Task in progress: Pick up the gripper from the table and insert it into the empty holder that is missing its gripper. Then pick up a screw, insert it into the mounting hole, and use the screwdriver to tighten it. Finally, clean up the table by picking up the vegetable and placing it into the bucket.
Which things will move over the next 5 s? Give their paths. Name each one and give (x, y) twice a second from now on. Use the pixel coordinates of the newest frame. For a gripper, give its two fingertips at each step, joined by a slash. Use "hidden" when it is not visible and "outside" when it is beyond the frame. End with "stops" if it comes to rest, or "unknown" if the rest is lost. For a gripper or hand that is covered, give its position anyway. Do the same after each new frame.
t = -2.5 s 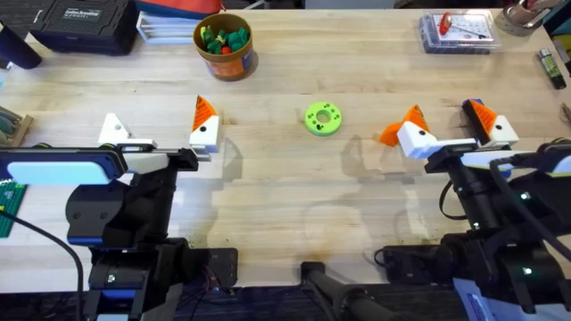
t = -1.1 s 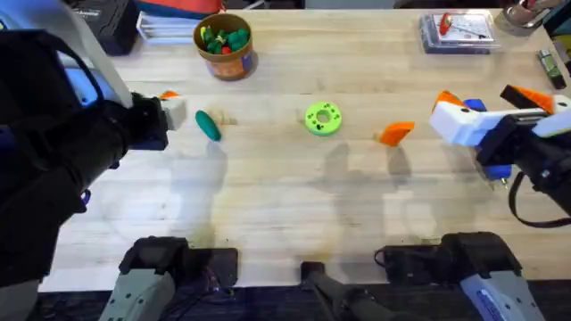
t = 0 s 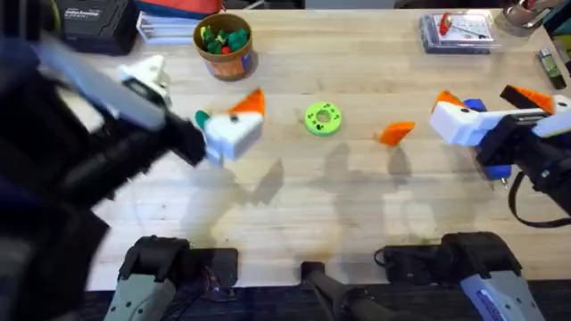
orange gripper finger piece: (395, 133) (395, 133) (395, 133) (395, 133) (395, 133) (395, 133) (395, 133) (395, 133) (395, 133) (377, 125) (355, 115)
robot's left gripper: (212, 68)/(262, 93) (245, 108)/(284, 145) (258, 124)/(291, 162) (264, 130)/(294, 168) (265, 131)/(295, 169) (267, 134)/(297, 173) stops
robot's right gripper: (447, 93)/(506, 91) (447, 93)/(506, 91) (447, 93)/(506, 91) (447, 93)/(506, 91) (447, 93)/(506, 91) (440, 95)/(497, 91) (403, 116)/(445, 97) (399, 137)/(425, 107) (397, 140)/(416, 115) (406, 128)/(406, 128) (423, 107)/(423, 107)

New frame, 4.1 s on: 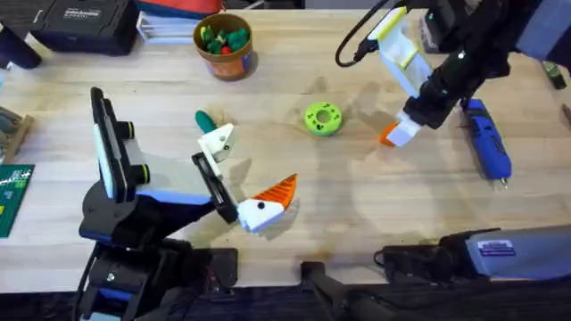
orange gripper finger piece: (395, 133) (373, 123) (351, 113) (328, 103) (300, 115) (271, 127) (252, 134) (243, 135) (236, 141) stops
robot's right gripper: (399, 138)/(414, 117) (405, 127)/(405, 127) (425, 99)/(425, 99) (349, 104)/(349, 104) (291, 126)/(291, 126) (274, 129)/(274, 129) (272, 129)/(272, 129) (258, 130)/(258, 130) (245, 134)/(245, 134) (241, 132)/(244, 138) (238, 131)/(244, 142)

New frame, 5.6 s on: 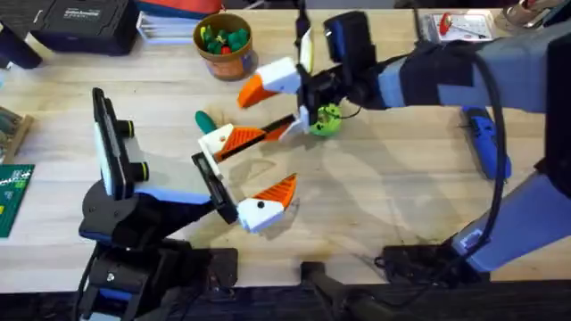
robot's right gripper: (244, 105)/(257, 133) (297, 44)/(303, 74) (329, 44)/(349, 68) (340, 99)/(379, 97) (331, 112)/(370, 104) (316, 119)/(346, 106) (315, 129)/(327, 121) (314, 127)/(321, 122) (319, 125)/(319, 125) (317, 105)/(317, 105) (272, 55)/(272, 55)

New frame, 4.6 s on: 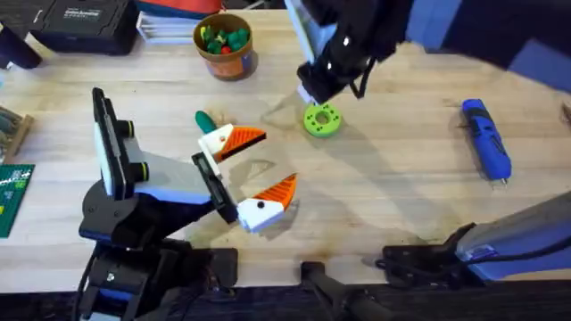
robot's right gripper: (316, 95)/(316, 95) (248, 71)/(248, 71) (217, 110)/(217, 110) (220, 123)/(220, 123) (219, 128)/(219, 128) (219, 132)/(219, 132) (218, 127)/(218, 127) (221, 131)/(221, 131) (223, 133)/(223, 133) (224, 138)/(224, 138) (218, 153)/(246, 108)

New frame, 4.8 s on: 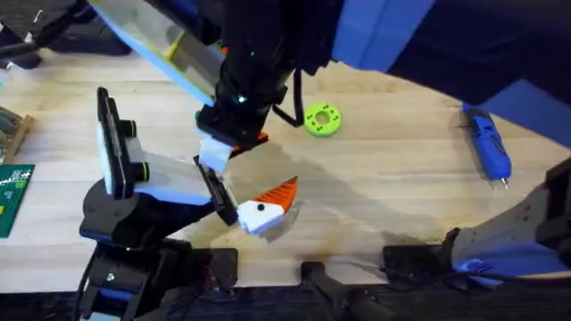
orange gripper finger piece: (242, 144) (242, 144) (243, 144) (246, 146) (251, 152) (256, 157) stops
small black screw: hidden hidden hidden (228, 145) (231, 151) (234, 158) stops
blue electric screwdriver: (487, 141) (487, 141) (487, 141) (487, 141) (487, 141) (487, 141) (487, 141) (487, 141) (484, 141) (494, 131) (514, 104)
robot's left gripper: (272, 139)/(299, 179) (272, 139)/(299, 179) (272, 139)/(299, 179) (284, 157)/(285, 158) stops
robot's right gripper: (218, 152)/(233, 125) (233, 133)/(267, 93) (288, 137)/(323, 105) (333, 169)/(361, 134) (335, 156)/(368, 128) (428, 83)/(476, 86) (479, 106)/(528, 110) (466, 121)/(507, 116) (465, 126)/(487, 123) (480, 124)/(480, 124) (528, 82)/(528, 82)

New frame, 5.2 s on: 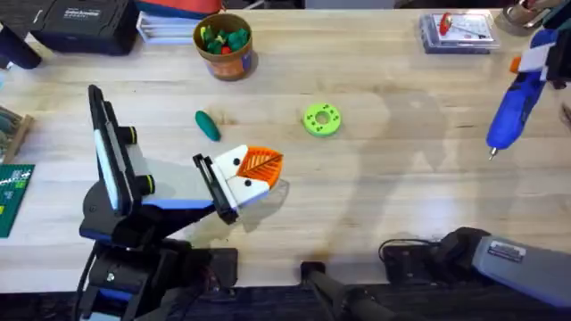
blue electric screwdriver: (523, 91) (459, 80) (378, 45) (282, 49) (241, 65) (227, 71) (223, 71) (222, 70) hidden hidden hidden
robot's right gripper: (529, 69)/(529, 69) (465, 53)/(465, 53) outside outside (216, 14)/(216, 14) (206, 43)/(206, 43) (205, 45)/(205, 45) (203, 46)/(203, 46) (205, 18)/(205, 18) (320, 11)/(320, 11) (376, 57)/(376, 57)

